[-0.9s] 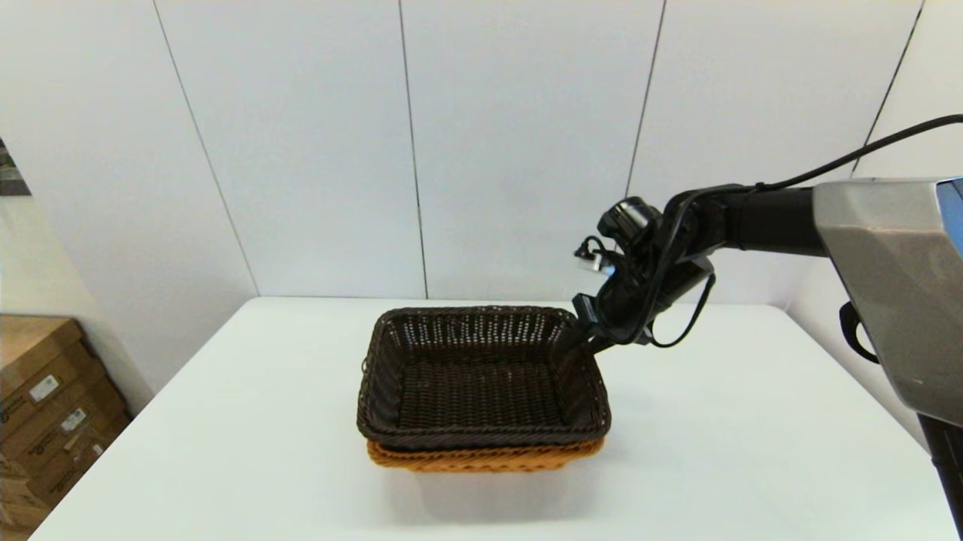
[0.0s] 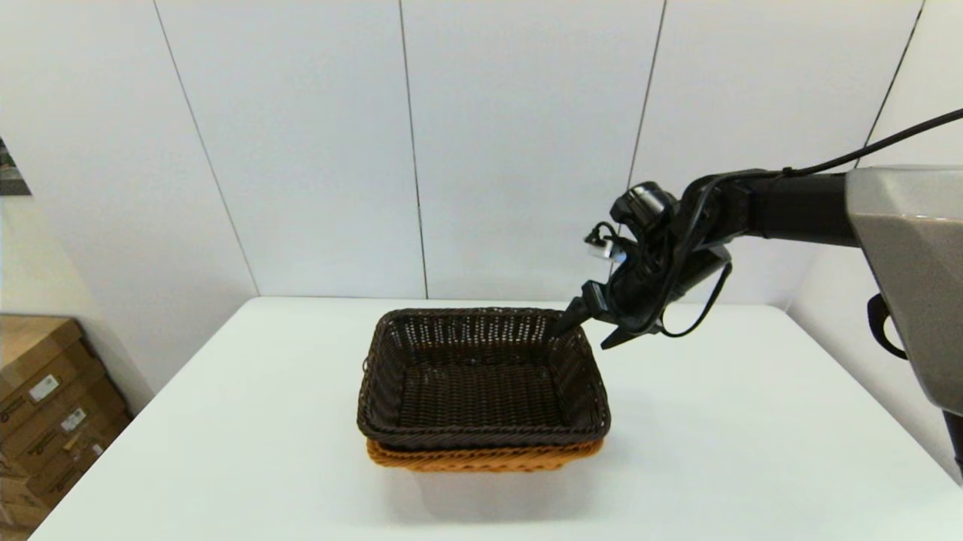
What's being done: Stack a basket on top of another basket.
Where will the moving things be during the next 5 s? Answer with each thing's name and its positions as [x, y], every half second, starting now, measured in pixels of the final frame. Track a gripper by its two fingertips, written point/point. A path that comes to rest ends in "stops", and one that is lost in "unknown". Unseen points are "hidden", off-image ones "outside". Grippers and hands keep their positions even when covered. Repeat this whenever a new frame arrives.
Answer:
robot's right gripper: [557, 333]/[602, 344] [609, 268]/[659, 286] [742, 273]/[796, 288] [909, 480]/[941, 443] outside outside outside outside outside outside outside

